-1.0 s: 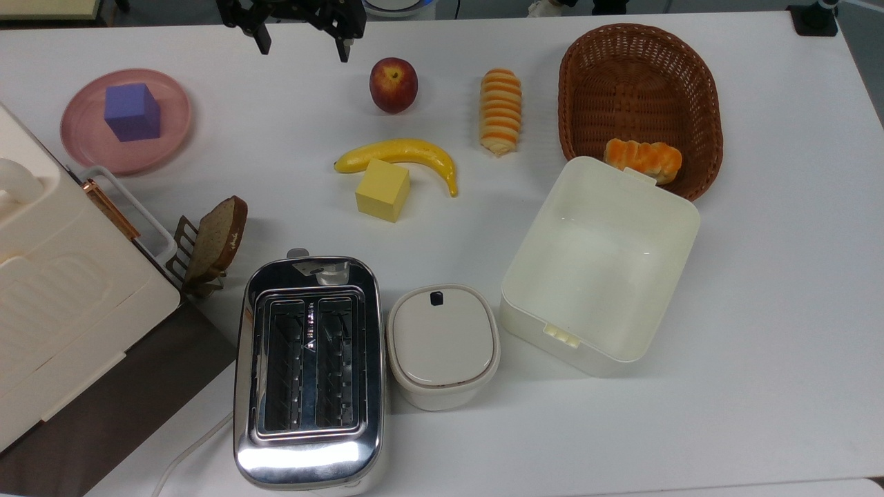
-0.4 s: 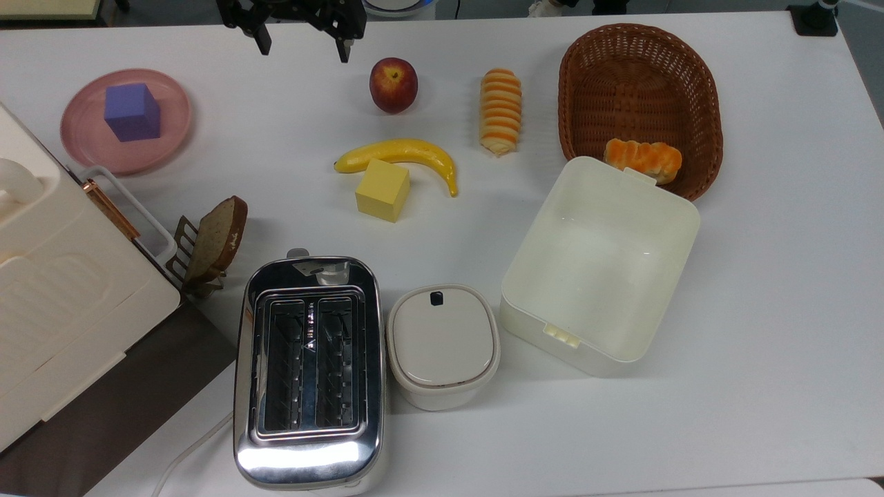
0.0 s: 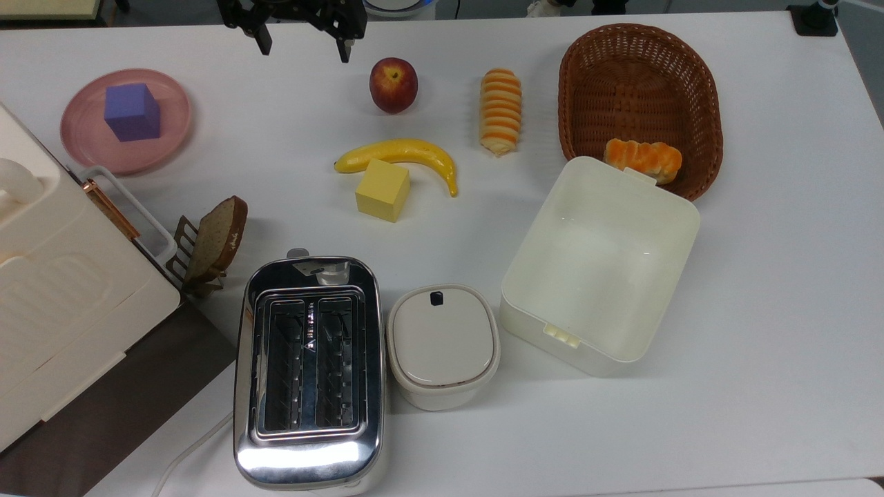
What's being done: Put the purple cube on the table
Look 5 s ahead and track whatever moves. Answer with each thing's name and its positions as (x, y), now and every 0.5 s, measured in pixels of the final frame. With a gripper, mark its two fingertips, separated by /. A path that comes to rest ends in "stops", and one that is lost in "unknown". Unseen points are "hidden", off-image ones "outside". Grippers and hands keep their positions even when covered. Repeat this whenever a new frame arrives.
gripper: (271, 49)/(343, 56) (274, 50)/(346, 56) (278, 52)/(350, 58) (280, 54)/(352, 59) (283, 55)/(355, 60) (292, 61)/(363, 66) (292, 61)/(363, 66) (304, 64)/(375, 68) (296, 73)/(366, 79) (145, 51)/(209, 54) (88, 75)/(150, 81)

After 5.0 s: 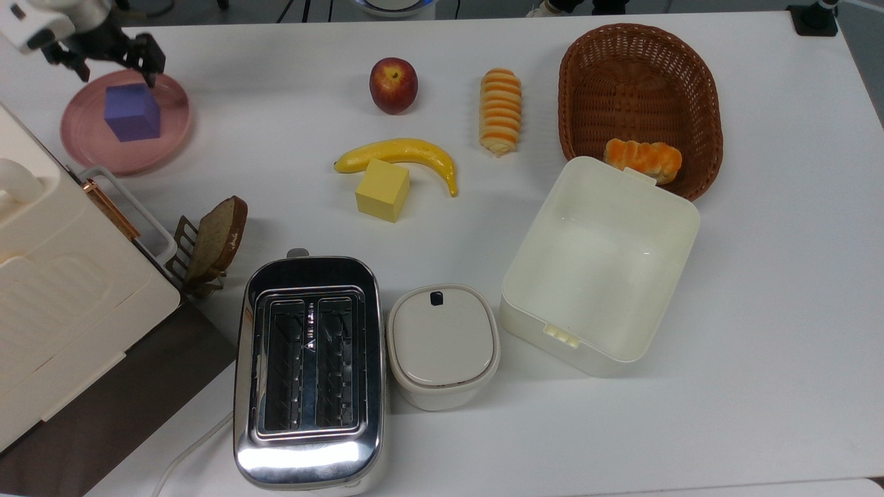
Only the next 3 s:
purple cube: (133, 112) (131, 112) (128, 101) (206, 131) (278, 166) (291, 170) (291, 170)
gripper: (88, 76)/(150, 82) (94, 103)/(153, 108) (101, 98)/(138, 101) (181, 125)/(219, 127) (265, 158)/(305, 162) (285, 155)/(347, 166) (286, 71)/(360, 82)

